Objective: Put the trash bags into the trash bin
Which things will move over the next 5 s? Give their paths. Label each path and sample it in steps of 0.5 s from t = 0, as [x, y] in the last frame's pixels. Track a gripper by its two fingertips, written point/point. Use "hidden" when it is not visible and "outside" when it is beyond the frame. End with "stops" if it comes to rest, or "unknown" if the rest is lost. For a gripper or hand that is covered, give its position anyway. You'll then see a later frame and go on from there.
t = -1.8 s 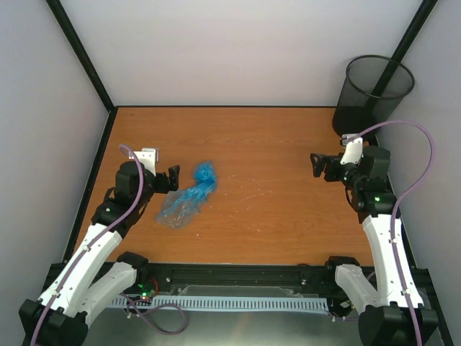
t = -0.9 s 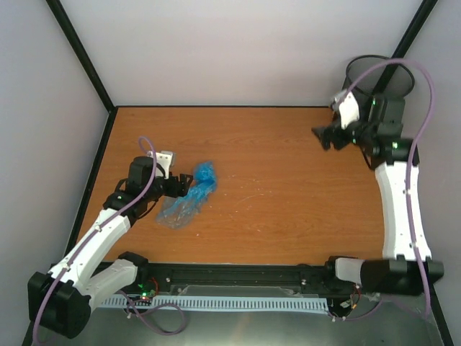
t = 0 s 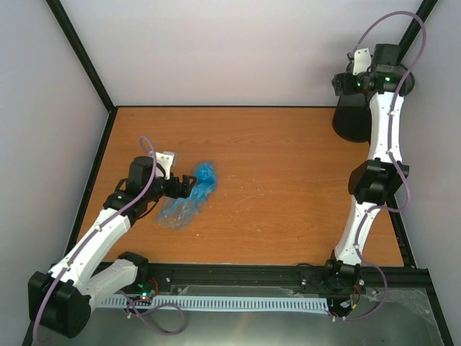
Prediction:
black mesh trash bin: [370, 97] [370, 97] [370, 97] [370, 97] [370, 97] [366, 94] [352, 90] [303, 102] [286, 109] stops
robot's left gripper: [174, 175]/[196, 180] [174, 175]/[196, 180] [174, 175]/[197, 180] [175, 175]/[197, 180] [175, 175]/[197, 180] [174, 174]/[197, 180] [174, 174]/[197, 179] [174, 174]/[197, 179] [174, 174]/[196, 179] [172, 175]/[196, 179] [175, 188]/[198, 189]
robot's right gripper: [331, 83]/[356, 78] [320, 94]/[343, 86] [327, 78]/[355, 68] [316, 89]/[340, 76] [331, 78]/[356, 66] [324, 90]/[343, 80] [309, 100]/[312, 98] [277, 105]/[279, 103] [257, 113]/[267, 103] [259, 123]/[272, 110] [271, 195]/[281, 181]

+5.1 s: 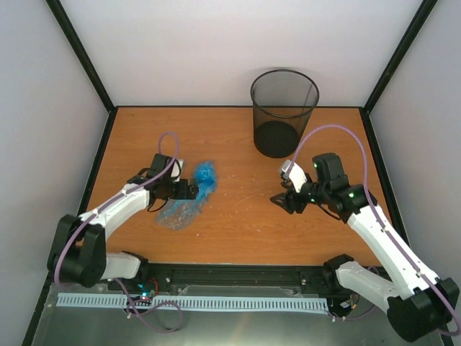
blue plastic trash bag: [189, 197] [225, 195] [247, 197] [247, 197] [246, 196] [240, 185] [248, 195] [254, 204] [254, 206] [253, 203] [256, 144]
robot's left gripper: [176, 190]/[199, 190] [227, 195]/[250, 201] [203, 217]/[223, 221] [201, 224]/[221, 230] [206, 216]/[225, 222] [202, 202]/[222, 208] [184, 185]/[207, 190] [197, 192]/[212, 198] [229, 209]/[243, 224] [239, 196]/[250, 202] [205, 118]/[205, 118]
robot's right gripper: [271, 199]/[281, 185] [272, 199]/[282, 184] [272, 200]/[280, 186] [278, 223]/[280, 207] [282, 225]/[281, 203] [262, 197]/[262, 196] [266, 149]/[267, 148] [262, 175]/[262, 174] [261, 178]/[262, 177] [261, 177]/[262, 177] [307, 106]/[308, 104]

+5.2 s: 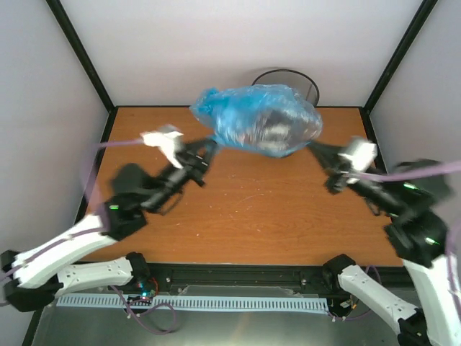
blue plastic trash bag: [257, 119] [241, 194] [242, 194] [244, 193] [251, 206] [253, 213] [239, 208] [235, 203] [245, 205] [247, 202] [245, 196]
robot's left gripper: [222, 140]/[222, 140] [231, 198]/[231, 198] [227, 194]/[227, 194] [228, 189]/[228, 189] [227, 189]/[227, 189] [220, 185]/[220, 185] [218, 174]/[218, 174] [228, 178]/[228, 178] [231, 180]/[231, 180] [222, 179]/[225, 181] [201, 197]/[220, 207]
robot's right gripper: [303, 140]/[304, 139] [274, 201]/[274, 200] [269, 199]/[281, 171] [262, 210]/[269, 179] [277, 207]/[285, 169] [295, 215]/[302, 170] [274, 209]/[276, 170] [247, 220]/[251, 188] [244, 202]/[247, 189] [244, 190]/[244, 189] [251, 164]/[252, 163]

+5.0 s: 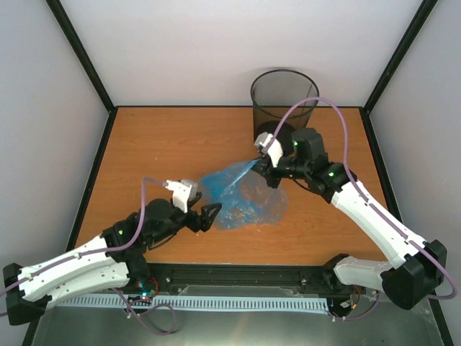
blue plastic trash bag: [244, 196] [253, 195] [254, 197] [254, 197] [262, 142] [262, 171] [262, 202] [247, 121] [238, 176] [245, 192] [238, 135]
robot's left gripper: [202, 194]/[221, 205] [211, 214]/[227, 225] [220, 223]/[233, 236] [234, 218]/[243, 225] [220, 142]/[220, 142] [236, 223]/[236, 223] [243, 226]/[243, 226] [219, 134]/[219, 134] [198, 195]/[198, 195] [196, 187]/[196, 187] [199, 147]/[199, 147]
robot's right gripper: [248, 166]/[248, 165] [269, 173]/[269, 172] [270, 178]/[271, 178] [270, 179]/[271, 179] [272, 103]/[273, 102] [274, 181]/[275, 180] [283, 208]/[283, 207] [303, 107]/[304, 106] [259, 194]/[259, 193] [263, 172]/[263, 171] [240, 124]/[241, 123]

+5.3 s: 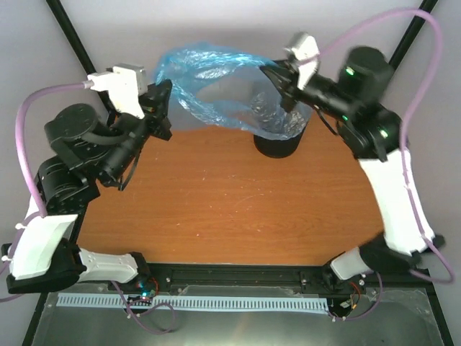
blue plastic trash bag: [232, 92] [217, 113] [233, 185] [238, 194] [229, 153] [220, 113] [218, 129] [227, 159] [234, 181] [241, 195] [240, 196]
robot's left gripper: [174, 83]/[174, 83] [202, 181]/[202, 181] [201, 185]/[201, 185] [196, 163]/[196, 163] [193, 140]/[193, 140] [187, 139]/[187, 139] [188, 179]/[188, 179] [201, 195]/[201, 195] [197, 193]/[205, 198] [194, 190]/[210, 201] [202, 193]/[218, 201]
robot's right gripper: [259, 67]/[260, 66] [246, 168]/[246, 167] [254, 181]/[254, 181] [248, 152]/[248, 151] [235, 119]/[235, 118] [246, 112]/[246, 111] [241, 156]/[242, 155] [244, 177]/[244, 176] [256, 173]/[256, 172] [264, 173]/[265, 172] [261, 174]/[262, 173]

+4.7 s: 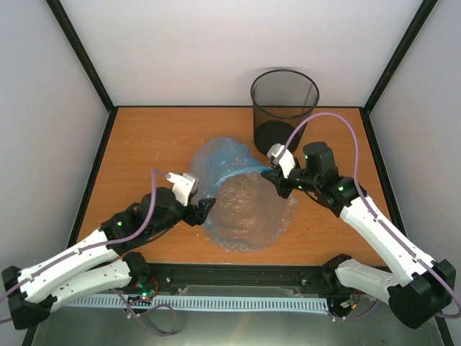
blue plastic trash bag: [241, 196] [240, 196] [232, 195] [227, 202] [226, 203] [226, 203] [226, 203] [226, 203] [226, 203] [218, 207] [218, 207]
black mesh trash bin: [283, 111] [283, 111] [283, 111] [283, 111] [283, 111] [283, 111] [284, 117] [285, 138] [277, 154] [263, 161] [263, 161]
robot's left gripper: [198, 191]/[215, 201] [205, 190]/[205, 190] [190, 191]/[190, 191] stops
robot's right gripper: [262, 173]/[263, 173] [257, 180]/[264, 170] [255, 154]/[271, 129] [255, 117]/[272, 103] [257, 112]/[272, 101] [258, 117]/[270, 107] [263, 122]/[267, 117] [270, 139]/[272, 137] [261, 166]/[262, 164] [244, 178]/[251, 165] [249, 203]/[251, 184]

